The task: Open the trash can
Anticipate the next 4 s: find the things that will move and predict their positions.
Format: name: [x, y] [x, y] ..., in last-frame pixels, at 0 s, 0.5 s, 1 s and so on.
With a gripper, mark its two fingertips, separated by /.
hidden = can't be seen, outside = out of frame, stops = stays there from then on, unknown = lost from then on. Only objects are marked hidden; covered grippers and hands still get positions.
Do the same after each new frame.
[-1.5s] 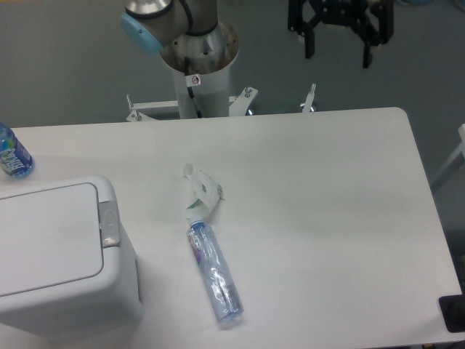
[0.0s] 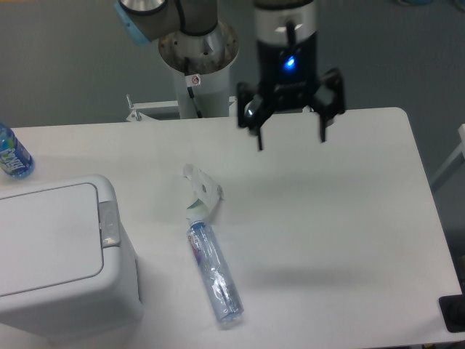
gripper: [322, 139]/[264, 147] [263, 179]/[207, 188] [218, 212]/[159, 221] [198, 220]/[139, 229] [185, 222]/[127, 230] [184, 222]/[125, 230] [180, 224]/[122, 231] stops

